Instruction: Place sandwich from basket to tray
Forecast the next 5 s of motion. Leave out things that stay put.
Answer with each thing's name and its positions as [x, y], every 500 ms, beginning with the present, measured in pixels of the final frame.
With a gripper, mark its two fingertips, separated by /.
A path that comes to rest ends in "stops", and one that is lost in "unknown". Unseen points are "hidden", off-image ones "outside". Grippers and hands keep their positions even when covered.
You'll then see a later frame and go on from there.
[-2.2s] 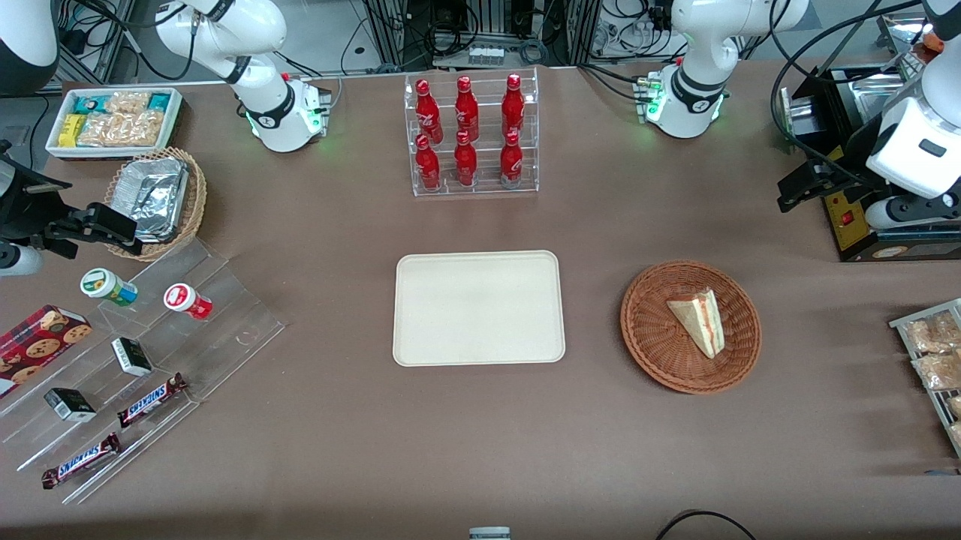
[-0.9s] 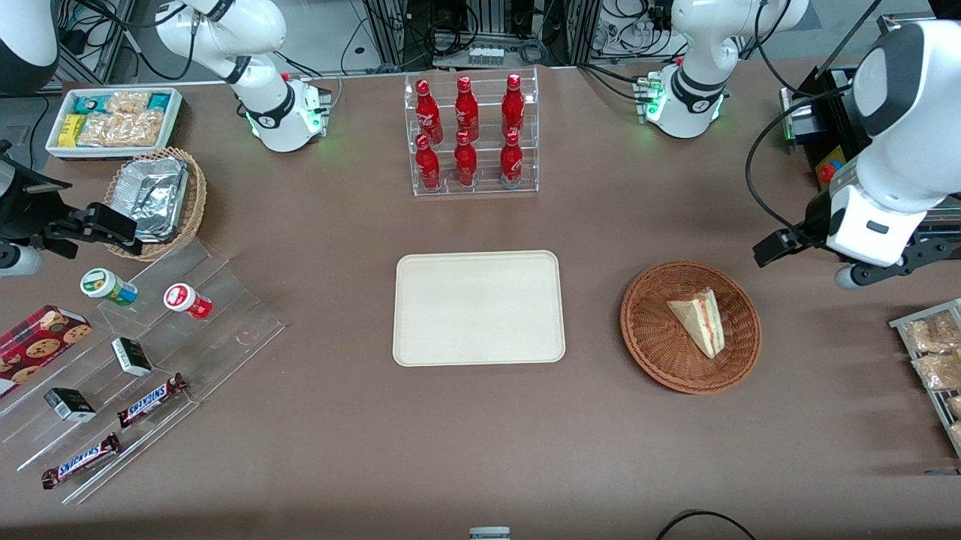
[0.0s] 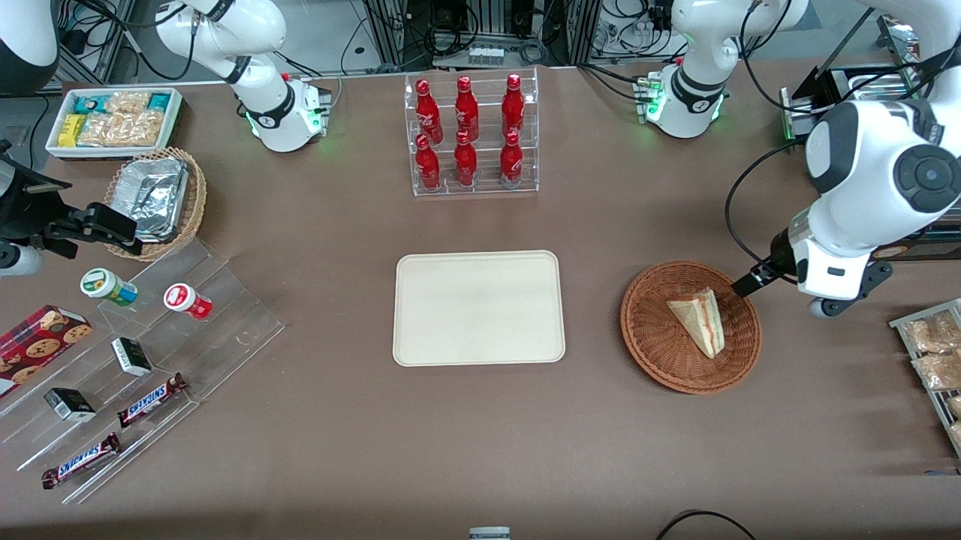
triangular sandwich: [700, 321] [700, 321] [700, 321] [700, 321] [700, 321] [700, 321] [702, 322] [706, 321] [670, 316] [613, 307] [559, 298]
gripper: [737, 289]/[774, 262] [699, 299]/[735, 275] [690, 306]/[726, 284] [683, 313]/[718, 292] [679, 312]/[713, 294] [687, 305]/[703, 297] [694, 303]/[700, 300] [706, 301]/[712, 298] [677, 294]/[684, 292] [613, 272]/[619, 272] [562, 260]/[569, 261]

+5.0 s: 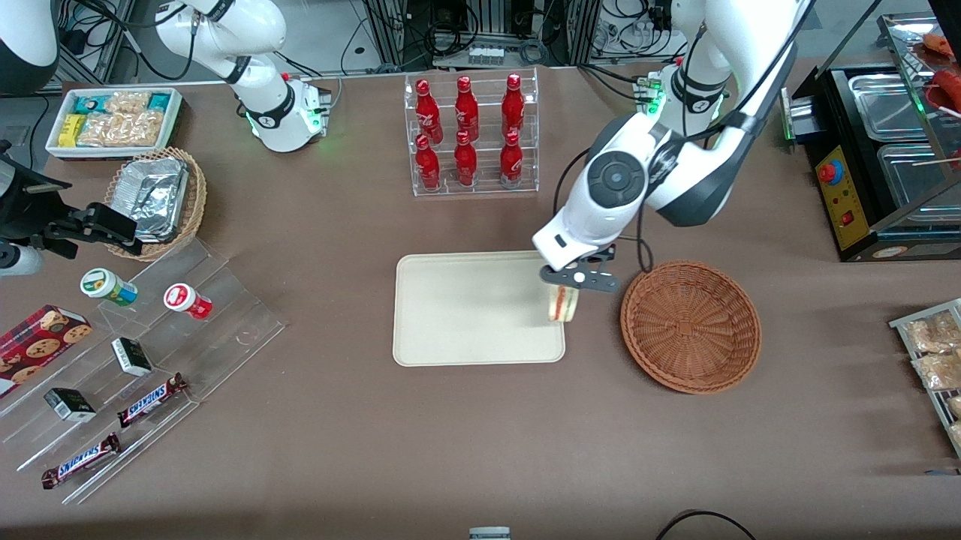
triangular sandwich: [563, 297] [522, 305] [516, 320] [518, 326] [514, 324] stops
gripper: [566, 260]/[573, 261] [529, 270]/[535, 272] [519, 290]/[525, 291] [520, 299]/[526, 300] [515, 299]/[521, 299] [509, 299]/[525, 301] [498, 298]/[538, 302] [496, 305]/[537, 308] [501, 312]/[545, 311] [532, 316]/[581, 313] [617, 330]/[671, 320]

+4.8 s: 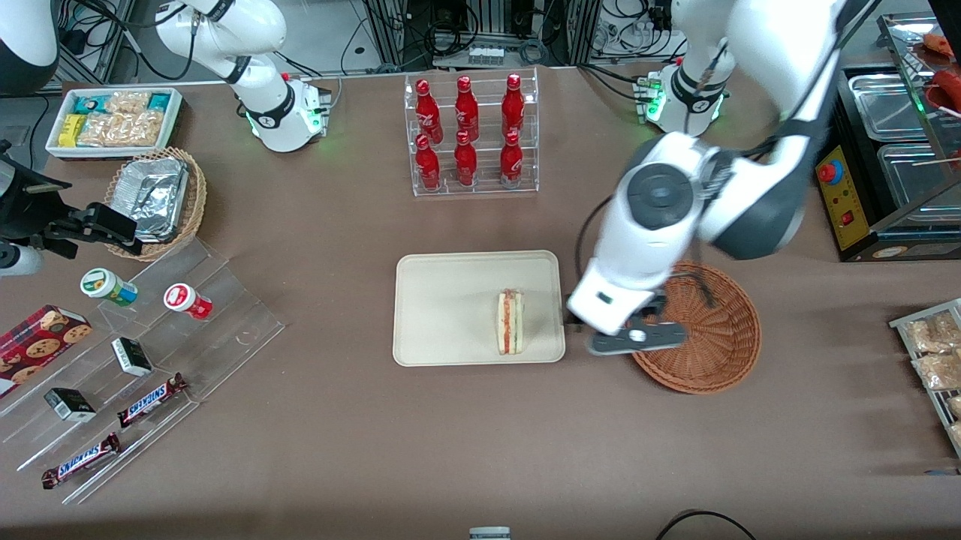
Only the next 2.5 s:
gripper: [581, 329]/[634, 322] [671, 333]/[727, 318] [766, 314]/[824, 297] [799, 283]/[859, 263] [804, 252]/[864, 233] [798, 228]/[858, 210]

